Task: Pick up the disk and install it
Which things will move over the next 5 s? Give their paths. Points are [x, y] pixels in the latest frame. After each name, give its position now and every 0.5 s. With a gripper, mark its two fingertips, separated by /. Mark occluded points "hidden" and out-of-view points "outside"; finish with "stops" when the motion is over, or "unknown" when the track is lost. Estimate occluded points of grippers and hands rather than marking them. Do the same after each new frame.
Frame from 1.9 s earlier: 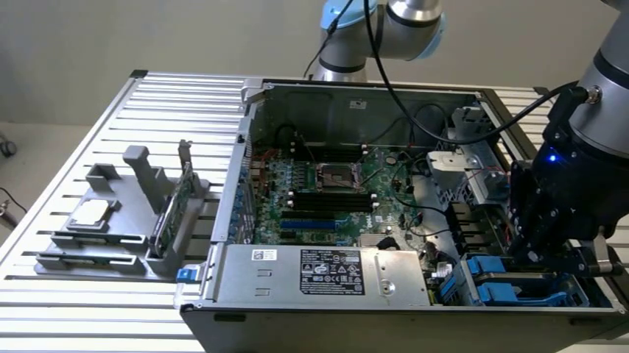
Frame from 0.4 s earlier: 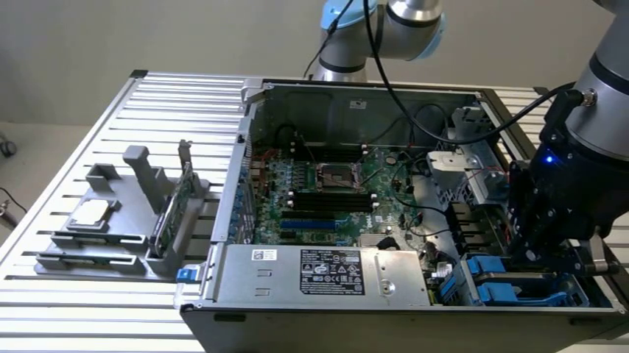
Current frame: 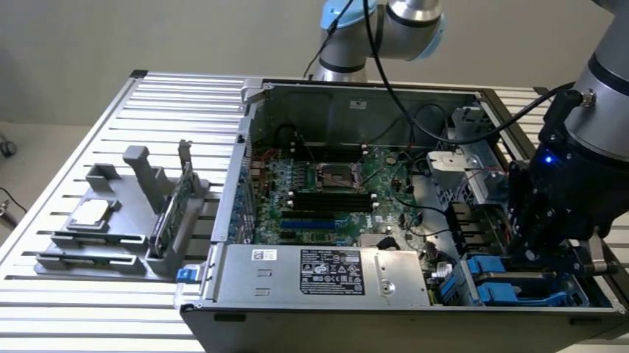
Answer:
gripper: [526, 261]/[523, 255] [525, 261]/[522, 255] [526, 262]/[523, 256] [527, 265]/[524, 259] [528, 267]/[525, 261] [528, 267]/[525, 261] [529, 267]/[525, 261] [530, 268]/[526, 262] [530, 268]/[526, 260] [533, 269]/[522, 250] [521, 267]/[511, 248]

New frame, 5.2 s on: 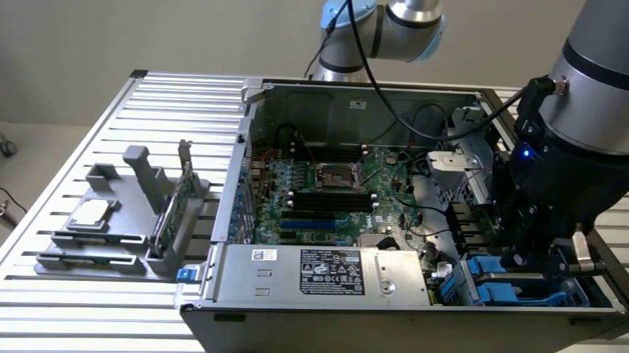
gripper: [516, 266]/[506, 247] [505, 262]/[495, 243] [497, 260]/[488, 241] stops

